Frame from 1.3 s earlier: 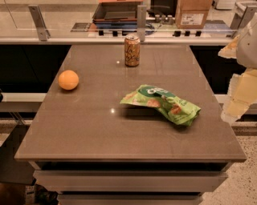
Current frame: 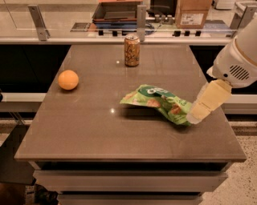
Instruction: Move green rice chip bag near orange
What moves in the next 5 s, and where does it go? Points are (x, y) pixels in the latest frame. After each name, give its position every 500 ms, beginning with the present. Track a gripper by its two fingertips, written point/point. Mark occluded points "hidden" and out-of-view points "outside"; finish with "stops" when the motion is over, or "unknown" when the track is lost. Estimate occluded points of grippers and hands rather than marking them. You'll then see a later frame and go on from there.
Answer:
green rice chip bag: (161, 104) (161, 104) (161, 104) (161, 104) (161, 104) (159, 103) (157, 102) (151, 100) (137, 94) (124, 91) (114, 89)
robot gripper with tan fingers: (192, 120)/(208, 72) (182, 119)/(200, 74) (173, 117)/(193, 76) (167, 120)/(189, 80) (162, 125)/(183, 85) (160, 120)/(177, 88) (159, 115)/(170, 91) (154, 110)/(163, 91) (140, 102)/(149, 86) (127, 98)/(136, 82) (117, 96)/(126, 80)

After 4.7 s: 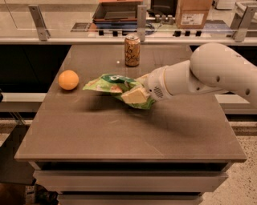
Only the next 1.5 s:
green rice chip bag: (120, 90) (111, 88) (106, 86) (102, 86)
robot gripper with tan fingers: (123, 97)/(132, 81) (115, 95)/(123, 79) (109, 93)/(118, 78) (106, 92)/(115, 77)

